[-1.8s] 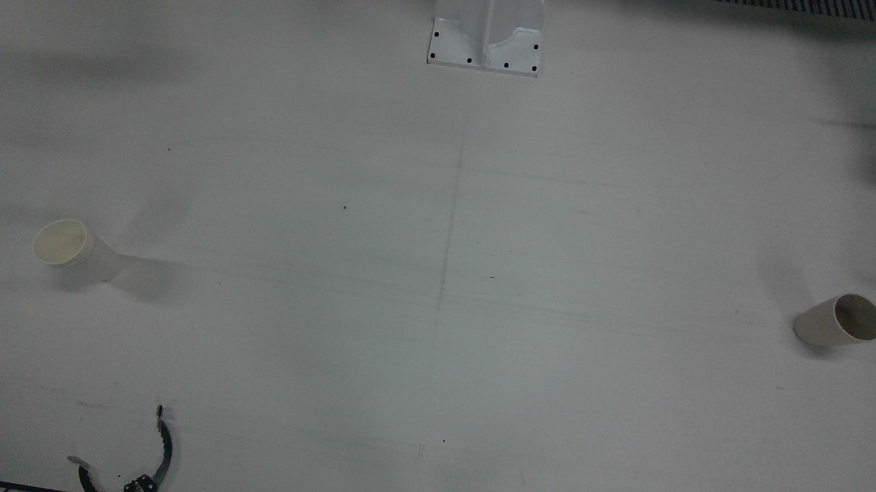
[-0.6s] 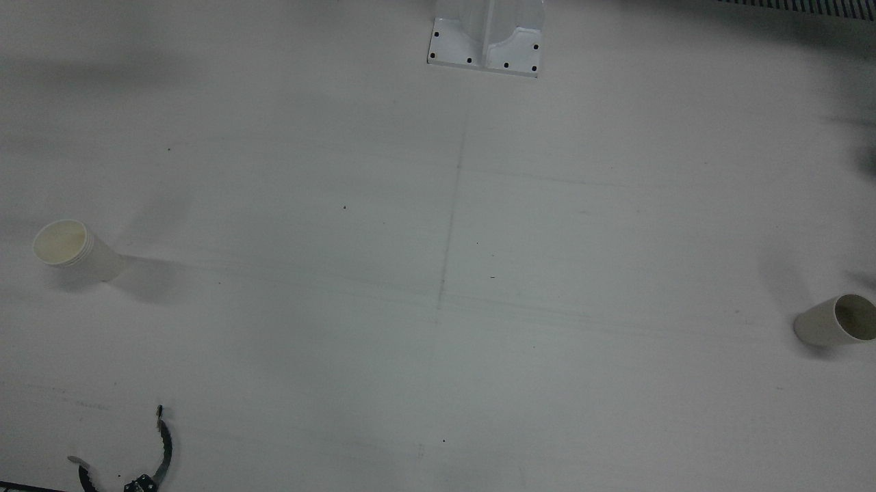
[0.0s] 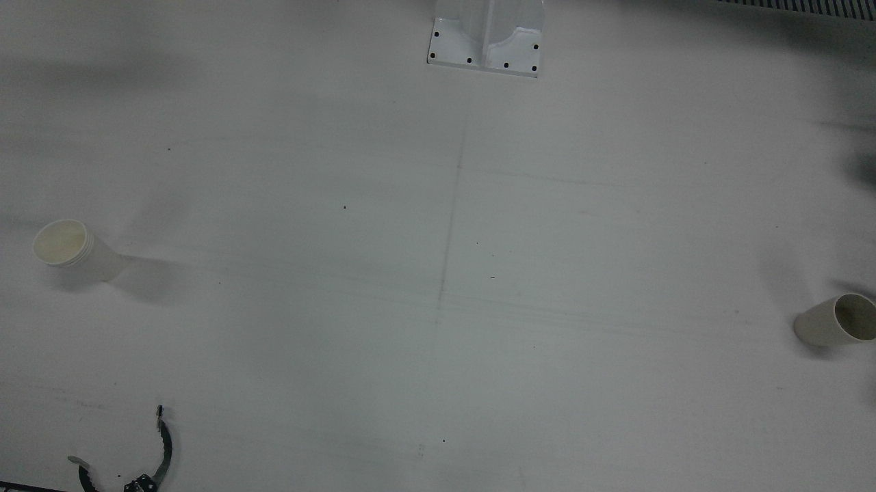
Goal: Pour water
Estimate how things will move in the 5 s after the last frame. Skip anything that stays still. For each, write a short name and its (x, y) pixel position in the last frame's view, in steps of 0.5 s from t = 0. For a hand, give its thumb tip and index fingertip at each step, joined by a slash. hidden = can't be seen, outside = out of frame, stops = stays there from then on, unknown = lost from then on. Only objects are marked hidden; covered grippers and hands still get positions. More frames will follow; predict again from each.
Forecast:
stack of white paper cups: (78, 250) (78, 250) (78, 250) (78, 250) (78, 250) (78, 250) (78, 250) (78, 250) (79, 247) (79, 239) (80, 232)
beige cup: (836, 321) (836, 321) (837, 321) (838, 320) (846, 322) (855, 325) (864, 328) (870, 330) stops
left robot hand: outside outside outside outside outside outside (12, 187)/(0, 267) (51, 199)/(25, 278) (88, 212)/(54, 281) (101, 221)/(73, 268) (114, 230)/(92, 255)
right robot hand: outside outside (826, 271)/(859, 373) (819, 282)/(831, 344) (823, 291)/(831, 337) (831, 299)/(842, 338) (839, 307)/(854, 340) (849, 310)/(863, 341) (857, 308)/(869, 341) (863, 303)/(871, 339) (869, 298)/(874, 337)

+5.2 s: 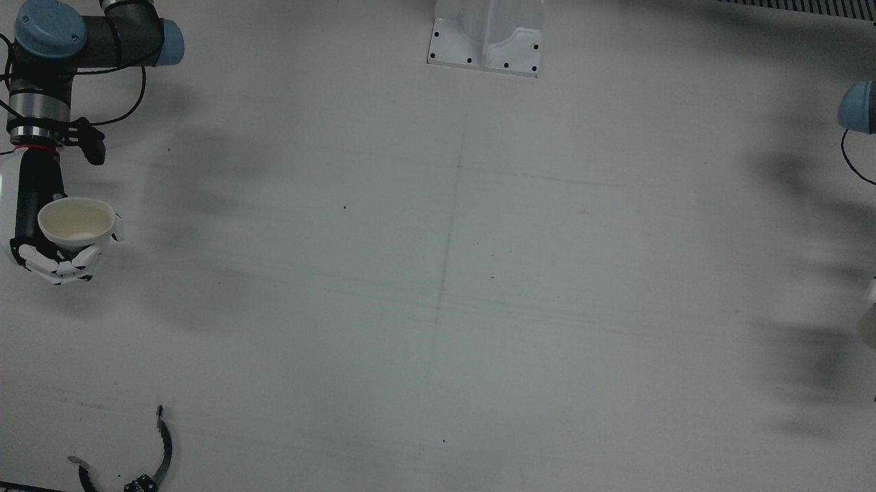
stack of white paper cups: (81, 230) (79, 189) (77, 149) (104, 116) (265, 118) (342, 131) (215, 170) (88, 210) (21, 237) (23, 251) (24, 264)
beige cup: (875, 327) (755, 287) (636, 248) (530, 212) (487, 190) (489, 190) (603, 240) (716, 290) (784, 321) (800, 328) (816, 336)
left robot hand: (119, 234)/(99, 250) (131, 211)/(104, 212) (142, 189)/(109, 174) (173, 164)/(141, 144) (294, 124)/(297, 155) (346, 111)/(367, 172) (232, 163)/(232, 205) (119, 214)/(96, 237) (57, 247)/(26, 261) (53, 259)/(30, 276) (49, 271)/(33, 290)
right robot hand: (871, 297)/(875, 336) (752, 256)/(742, 296) (634, 216)/(610, 256) (531, 179)/(493, 219) (497, 158)/(449, 195) (501, 159)/(451, 195) (595, 215)/(566, 248) (689, 271)/(681, 301) (747, 304)/(749, 333) (763, 312)/(765, 342) (779, 320)/(781, 351)

